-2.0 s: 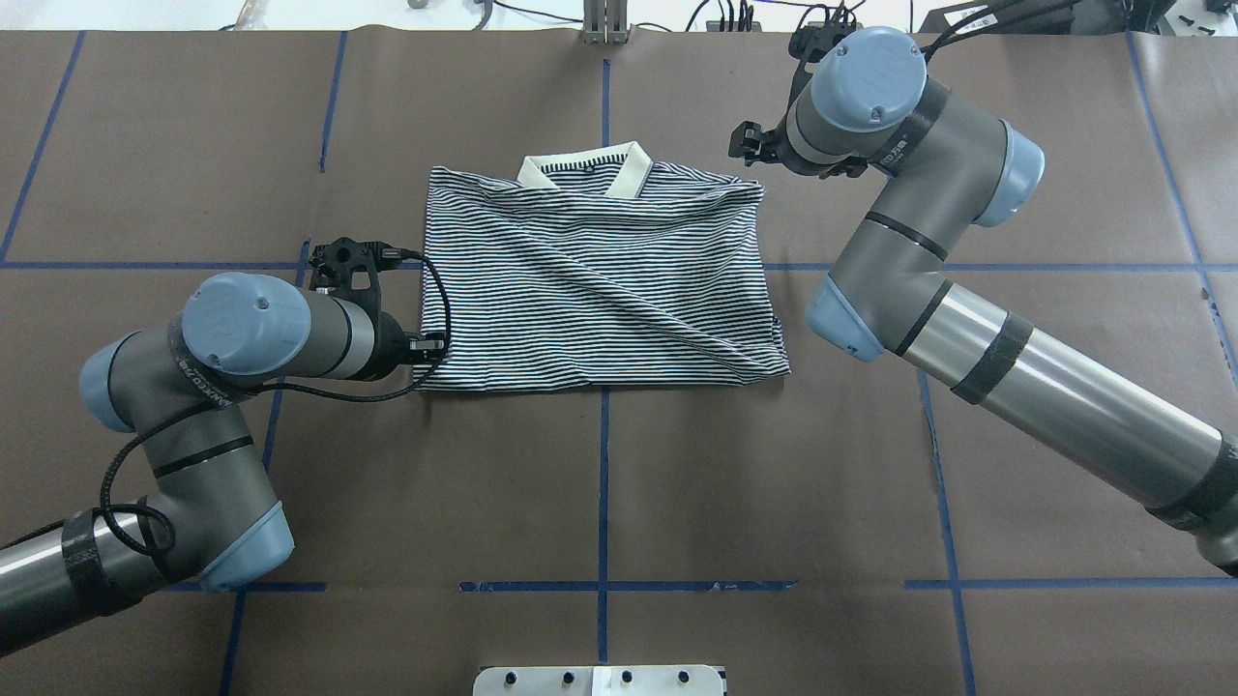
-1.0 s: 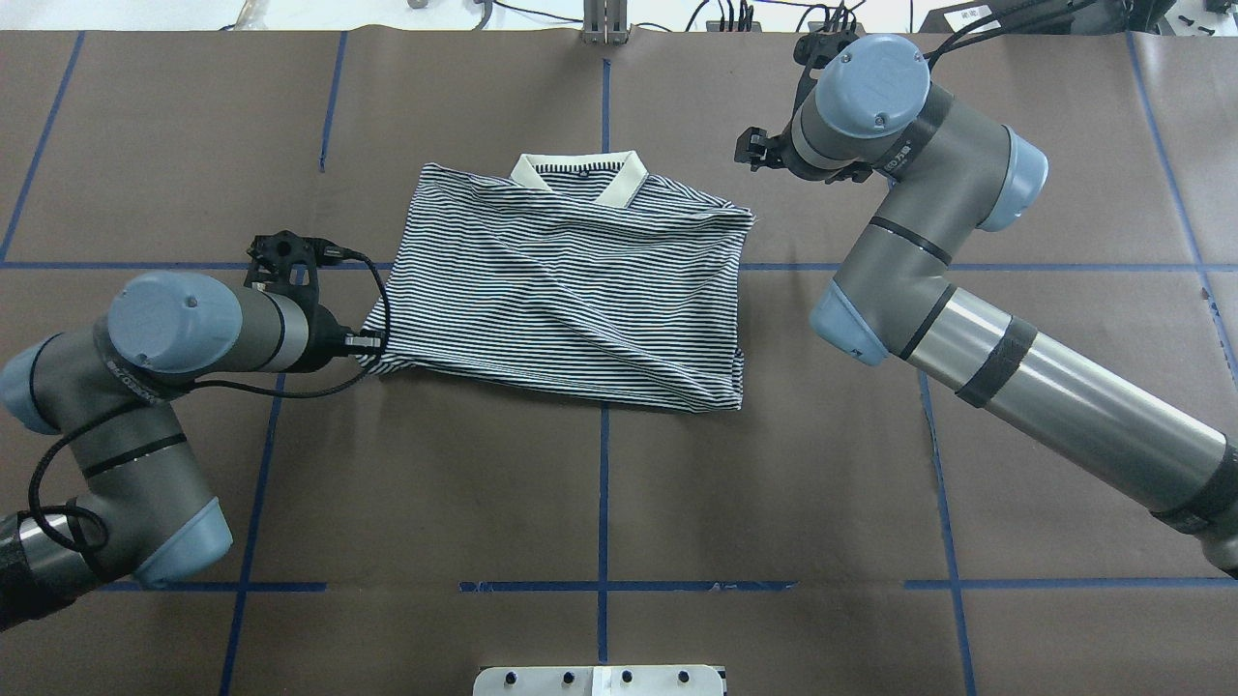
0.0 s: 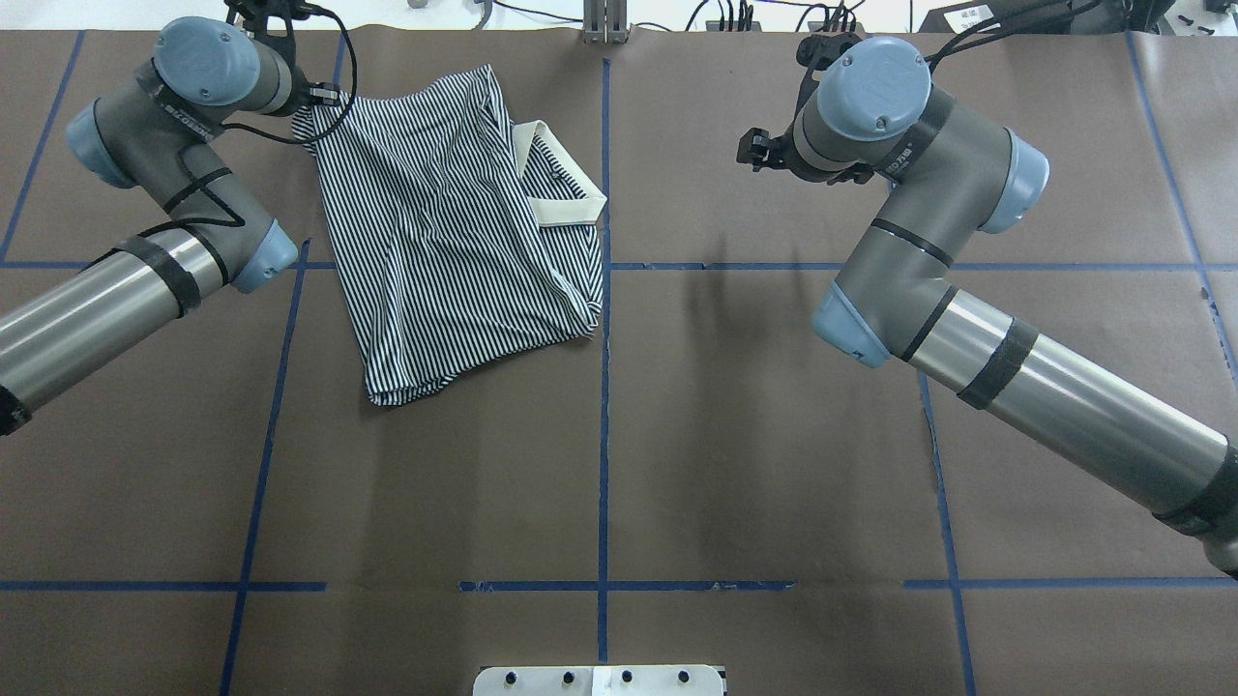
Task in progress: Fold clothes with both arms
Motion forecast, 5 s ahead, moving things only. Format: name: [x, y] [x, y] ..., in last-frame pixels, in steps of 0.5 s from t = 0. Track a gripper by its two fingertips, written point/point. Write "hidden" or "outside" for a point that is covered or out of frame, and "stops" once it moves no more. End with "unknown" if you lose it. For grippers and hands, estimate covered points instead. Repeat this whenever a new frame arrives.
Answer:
striped shirt with cream collar: [453, 236] [441, 228] [441, 228] [441, 228] [441, 228] [441, 228] [441, 228] [441, 228] [474, 240] [536, 263] [581, 285]
robot's left gripper: [309, 97]/[310, 97] [266, 67]/[287, 73] [200, 53]/[264, 81] [203, 63]/[266, 91] [209, 70]/[272, 97] [210, 71]/[273, 98] [210, 72]/[273, 99] [210, 73]/[272, 100] [230, 84]/[292, 109] [249, 95]/[310, 120] [252, 94]/[312, 119]
robot's right gripper: [758, 166]/[825, 178] [733, 172]/[801, 185] [636, 157]/[681, 178] [569, 172]/[607, 197] [571, 185]/[609, 210] [571, 191]/[606, 214] [573, 195]/[595, 210] [579, 197]/[583, 199] [611, 218]/[615, 221] [692, 282]/[696, 285] [738, 309]/[742, 312]

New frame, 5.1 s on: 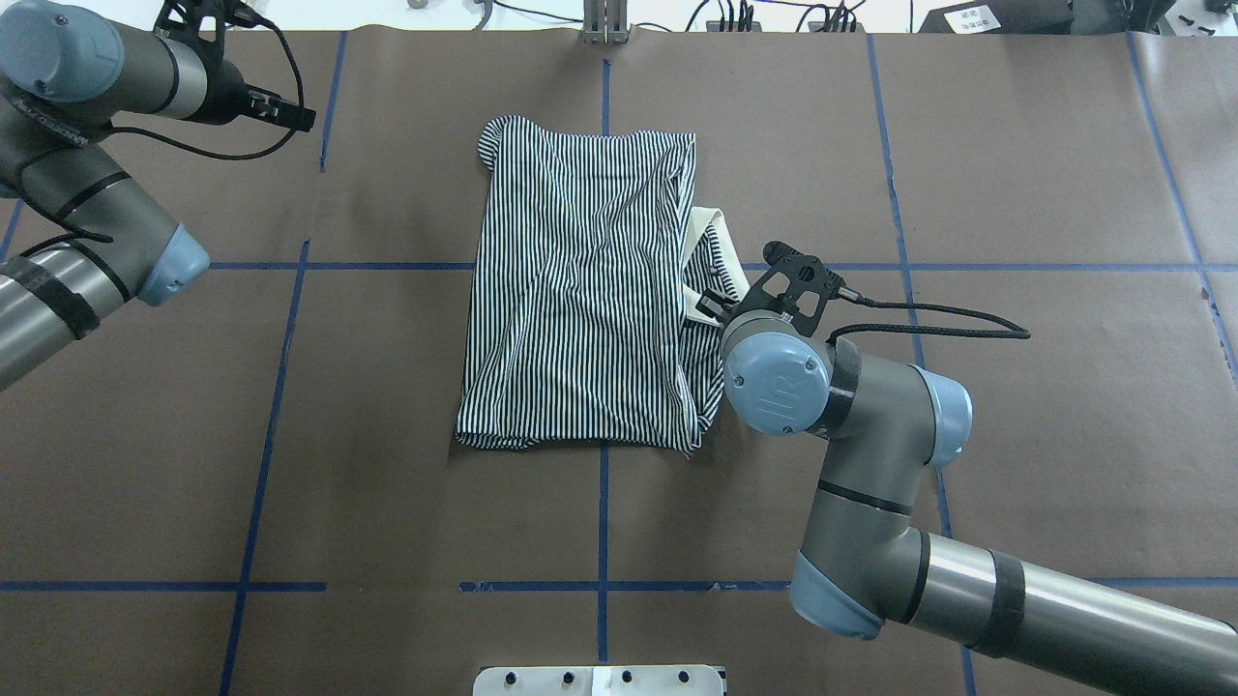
robot's left gripper: [252, 94]/[313, 119] [275, 110]/[335, 133] [288, 120]/[347, 142] [293, 124]/[351, 146] [293, 125]/[351, 147] [291, 126]/[349, 149] [290, 127]/[349, 150] [291, 128]/[349, 150] [292, 129]/[350, 151] [293, 128]/[351, 150] [313, 141]/[371, 156]
robot's right gripper: [745, 311]/[749, 313] [742, 332]/[787, 346] [684, 422]/[756, 431] [676, 452]/[709, 455] [687, 439]/[696, 440] [687, 429]/[708, 432] [682, 429]/[700, 431] [696, 419]/[696, 419] [722, 420]/[722, 420] [720, 420]/[732, 422] [694, 408]/[759, 419]

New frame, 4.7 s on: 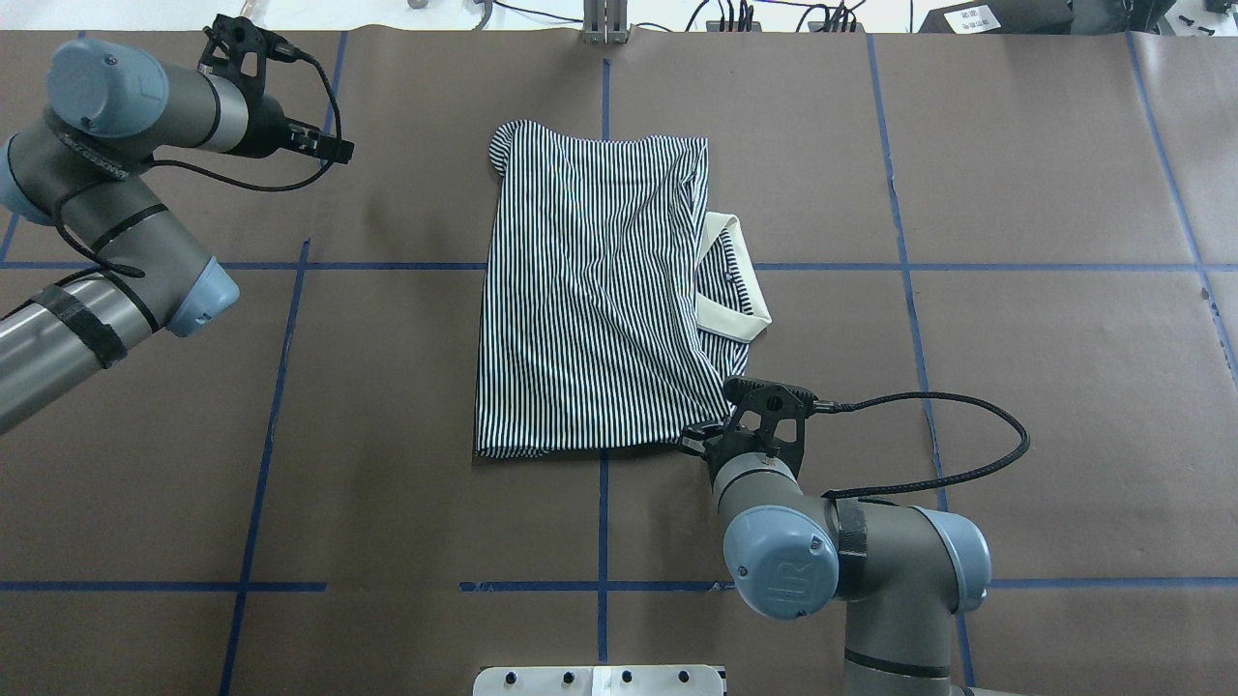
robot's left gripper: [297, 128]/[355, 150] [323, 163]/[381, 173] [395, 314]/[453, 305] [460, 409]/[493, 393] [466, 429]/[500, 411] [483, 441]/[516, 424] [483, 443]/[517, 425] [488, 443]/[517, 428] [497, 438]/[511, 431] [505, 434]/[507, 433] [508, 434]/[509, 434]
robot's right gripper: [707, 418]/[739, 424] [689, 398]/[763, 412] [705, 370]/[776, 388] [708, 366]/[779, 385] [709, 367]/[779, 385] [710, 367]/[780, 386] [710, 366]/[780, 386] [710, 366]/[780, 386] [710, 367]/[780, 386] [709, 365]/[775, 389] [694, 364]/[754, 388]

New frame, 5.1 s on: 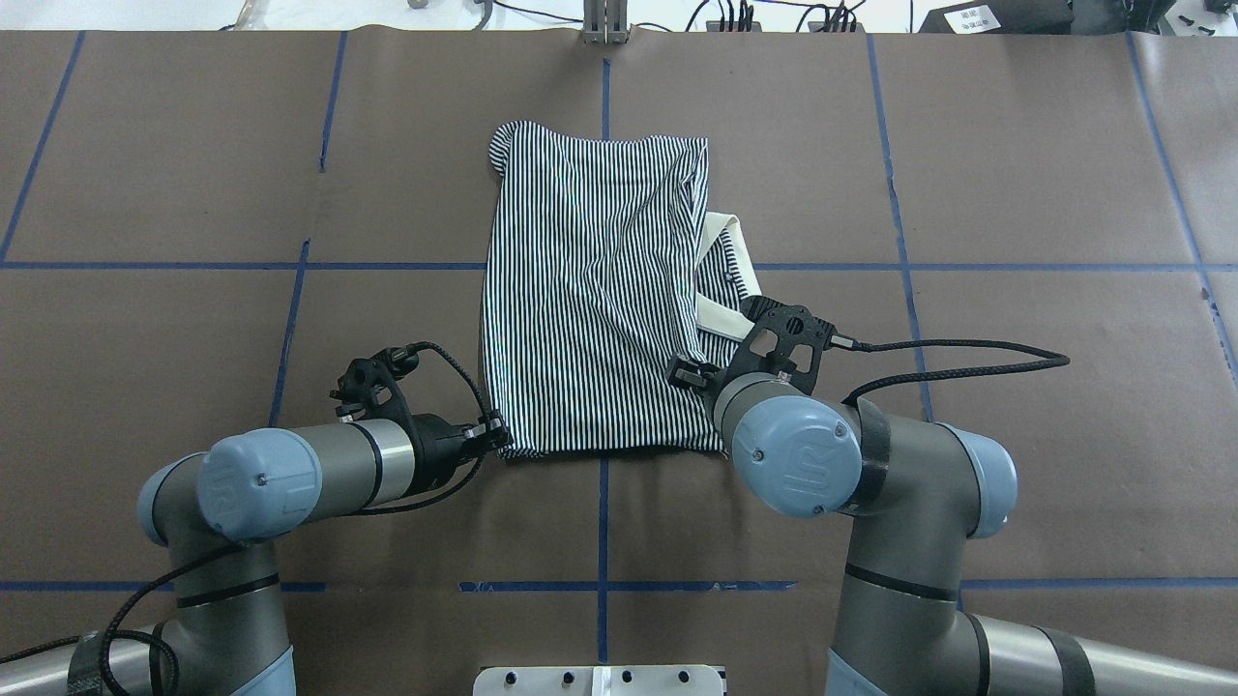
striped shirt with cream collar: [606, 296] [606, 296] [606, 296] [606, 296] [606, 296] [606, 297] [606, 317] [611, 350] [613, 350] [613, 332] [613, 321]
robot's left gripper: [508, 434]/[509, 434] [508, 434]/[509, 433] [508, 434]/[510, 433] [509, 434]/[510, 433] [508, 434]/[510, 433] [509, 434]/[510, 433] [513, 434]/[514, 433] [495, 456]/[497, 455] [506, 406]/[508, 405] [501, 301]/[503, 300] [488, 237]/[490, 237]
robot's right gripper: [692, 367]/[751, 390] [676, 381]/[734, 406] [673, 394]/[724, 416] [670, 409]/[720, 430] [673, 415]/[706, 430] [686, 418]/[692, 421] [692, 409]/[698, 412] [724, 436]/[730, 439] [717, 415]/[723, 418] [692, 328]/[697, 331] [668, 261]/[673, 263]

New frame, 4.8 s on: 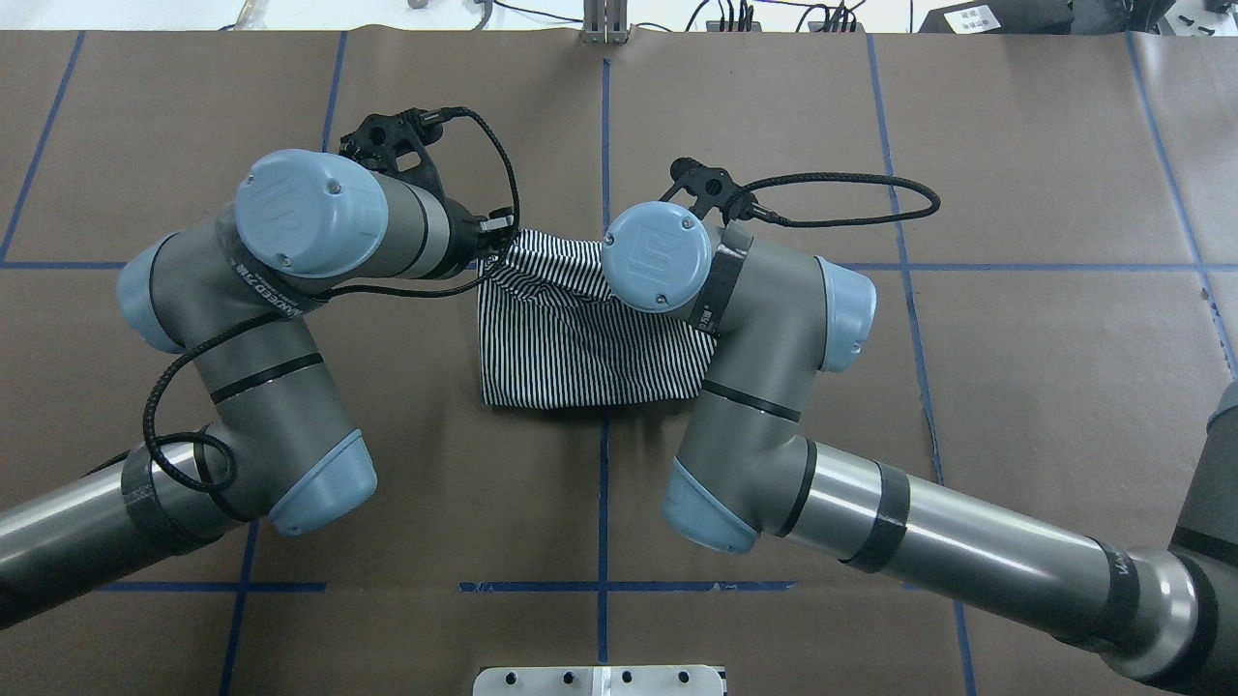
striped shirt with cream collar: [613, 323] [613, 316] [613, 315] [613, 315] [613, 315] [614, 311] [616, 306] [617, 304] [617, 304] [614, 300] [602, 289]
robot's left gripper: [489, 247]/[491, 247] [488, 236]/[490, 235] [477, 236]/[492, 234] [408, 213]/[476, 217] [399, 216]/[467, 221] [398, 217]/[466, 221] [398, 217]/[466, 221] [424, 226]/[493, 227] [489, 260]/[555, 260] [497, 268]/[561, 269] [475, 237]/[539, 237]
robot's right gripper: [671, 275]/[676, 278] [673, 250]/[678, 253] [663, 249]/[682, 258] [604, 252]/[668, 274] [586, 291]/[654, 301] [624, 272]/[690, 276] [669, 195]/[733, 199] [687, 133]/[755, 141] [693, 140]/[762, 148] stops

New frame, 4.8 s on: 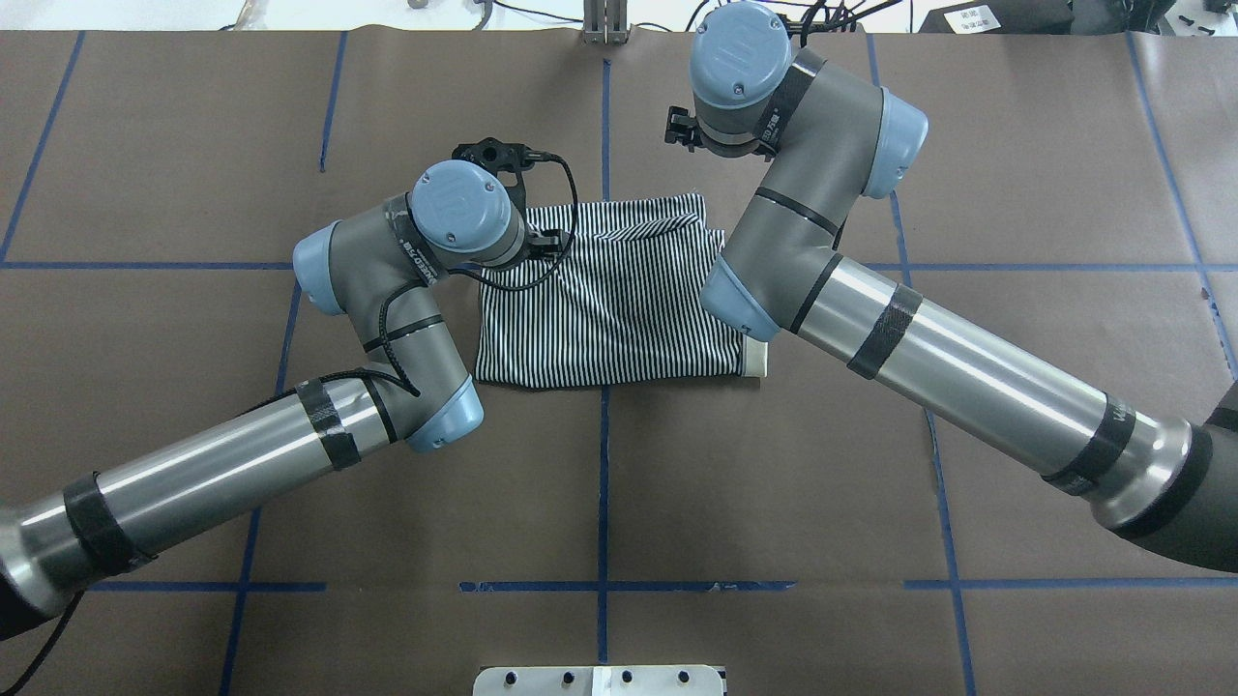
striped shirt with cream collar: [609, 296] [586, 275] [563, 255] stops
robot's left gripper: [484, 252]/[549, 252] [455, 215]/[519, 216] [427, 172]/[492, 177] [450, 155]/[516, 160] [405, 160]/[482, 172] [158, 144]/[242, 182] outside outside outside outside outside
robot's right gripper: [695, 145]/[764, 154] [698, 148]/[767, 156] [695, 147]/[764, 156] [686, 151]/[755, 160] [739, 169]/[814, 174] [990, 199]/[1074, 182] outside outside outside outside outside

